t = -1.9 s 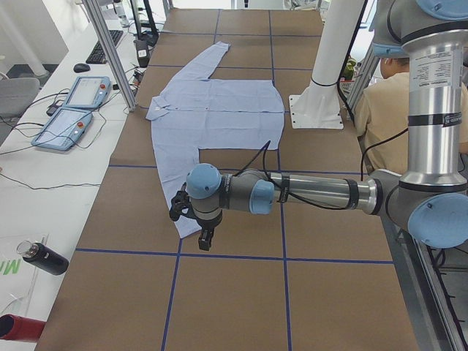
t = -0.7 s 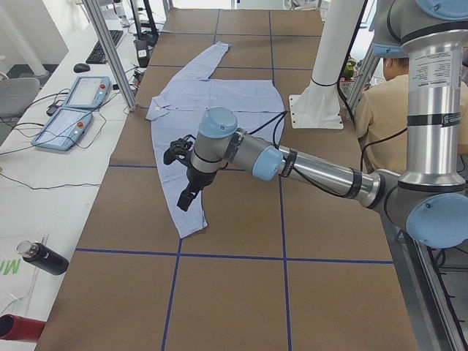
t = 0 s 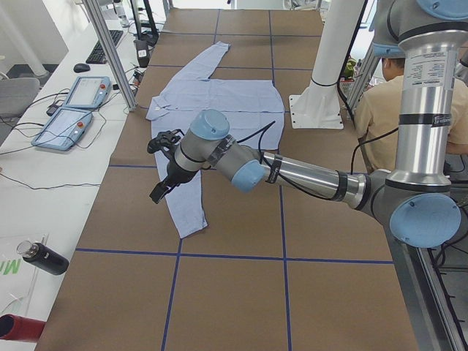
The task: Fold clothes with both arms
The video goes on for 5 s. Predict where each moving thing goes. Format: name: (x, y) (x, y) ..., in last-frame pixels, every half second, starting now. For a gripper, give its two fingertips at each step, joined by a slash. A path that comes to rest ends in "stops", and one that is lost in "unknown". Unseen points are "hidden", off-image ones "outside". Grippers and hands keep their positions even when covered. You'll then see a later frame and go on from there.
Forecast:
robot's right gripper: (229, 5)/outside (226, 23)/(225, 18) (226, 40)/(227, 36) (228, 44)/(228, 42) (228, 47)/(229, 44) (228, 47)/(229, 44) (228, 48)/(229, 45) (228, 47)/(228, 47) (221, 41)/(221, 41) (206, 40)/(206, 40) (185, 61)/(185, 60)

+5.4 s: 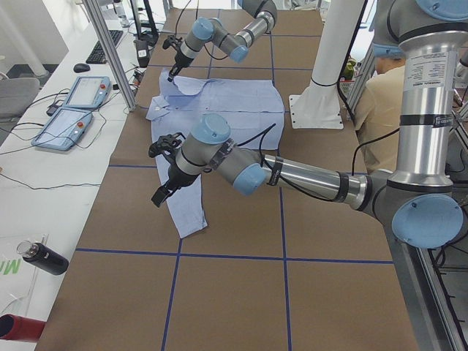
robot's left gripper: (157, 204)/(177, 188) (157, 204)/(177, 189) (157, 204)/(176, 188) (152, 198)/(170, 181) (166, 200)/(181, 183) (177, 216)/(189, 198) (187, 227)/(198, 210) (192, 231)/(200, 216) (196, 229)/(204, 215) (198, 227)/(204, 217) (201, 217)/(202, 217)
robot's right gripper: (171, 80)/(171, 80) (177, 101)/(177, 101) (173, 106)/(179, 98) (174, 80)/(180, 70) (194, 45)/(195, 37) (214, 27)/(213, 20) (220, 24)/(218, 18) stops

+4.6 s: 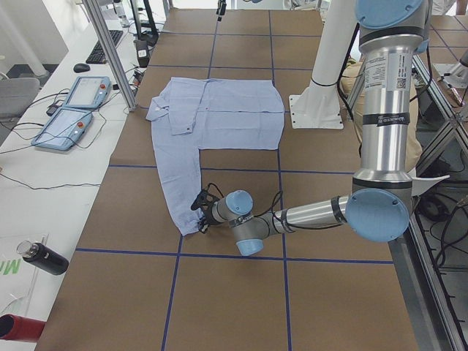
light blue shirt: (208, 128) (208, 127) (209, 124) (211, 120) (213, 117) (215, 115) stops
robot's left gripper: (198, 226)/(203, 218) (201, 215)/(202, 215) (182, 188)/(183, 188) (164, 129)/(164, 128) (175, 91)/(176, 91) (184, 79)/(184, 79) (203, 71)/(203, 68) (201, 85)/(205, 73) (209, 106)/(216, 93) (230, 130)/(236, 114) (254, 144)/(256, 128)
robot's right gripper: (220, 24)/(219, 17) (220, 24)/(219, 17) (220, 23)/(218, 17) (219, 23)/(218, 17) (219, 23)/(218, 17) (219, 23)/(218, 17) (218, 24)/(217, 18) (215, 29)/(216, 25) (226, 45)/(228, 40) (245, 55)/(248, 49) (253, 62)/(256, 56)

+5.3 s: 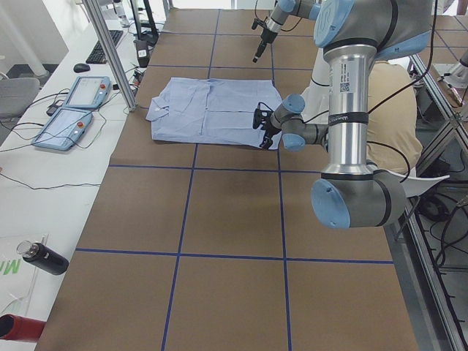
robot's left gripper: (260, 146)/(262, 130) (262, 148)/(263, 135) (266, 149)/(266, 139) (269, 150)/(270, 141) (271, 149)/(272, 142) (272, 144)/(272, 144) (272, 142)/(272, 142) stops
robot's right gripper: (255, 64)/(257, 58) (254, 67)/(257, 61) (254, 67)/(257, 61) (254, 67)/(257, 61) (254, 67)/(257, 61) (255, 67)/(257, 61) (255, 66)/(257, 61) (255, 73)/(257, 69) (260, 77)/(261, 74) (265, 80)/(267, 77) (268, 82)/(269, 79)

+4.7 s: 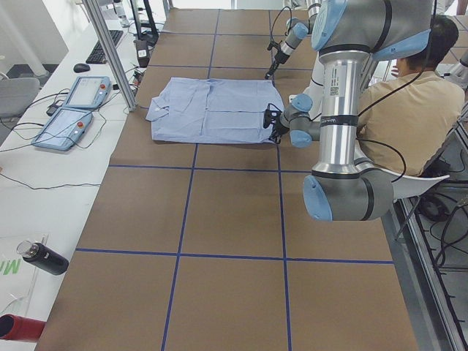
light blue shirt: (217, 111) (217, 111) (217, 111) (216, 109) (218, 108) (222, 106) (225, 105) (220, 106) (216, 106) (213, 106) (211, 106)
robot's left gripper: (270, 139)/(270, 139) (270, 139)/(270, 139) (270, 139)/(270, 139) (271, 137)/(271, 137) (278, 115)/(278, 115) (288, 87)/(288, 87) (248, 95)/(248, 95) (209, 107)/(209, 106) (191, 122)/(191, 122) (182, 129)/(182, 128) (179, 136)/(179, 136)
robot's right gripper: (267, 81)/(268, 78) (268, 82)/(269, 80) (269, 84)/(270, 82) (270, 83)/(270, 83) (268, 63)/(268, 63) (272, 34)/(272, 34) (242, 45)/(243, 45) (216, 53)/(216, 53) (203, 59)/(203, 59) (193, 64)/(194, 64) (191, 64)/(191, 63)

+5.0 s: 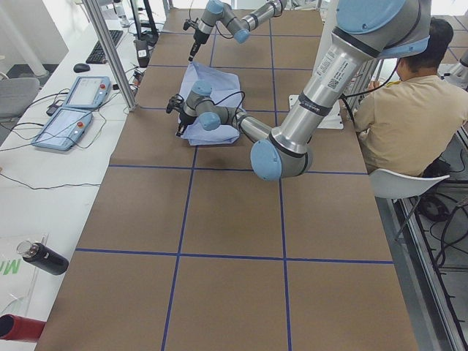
light blue shirt: (211, 106) (209, 110) (208, 112) (208, 112) (208, 112) (207, 112) (207, 113) (200, 117) (191, 121) (186, 123) (185, 123)
robot's left gripper: (179, 136)/(179, 136) (176, 133)/(179, 127) (191, 135)/(199, 121) (226, 139)/(231, 124) (237, 141)/(239, 128) (237, 142)/(239, 132) (236, 138)/(236, 138) (199, 154)/(200, 153) (154, 147)/(155, 146) (142, 137)/(144, 134) (130, 142)/(141, 132)

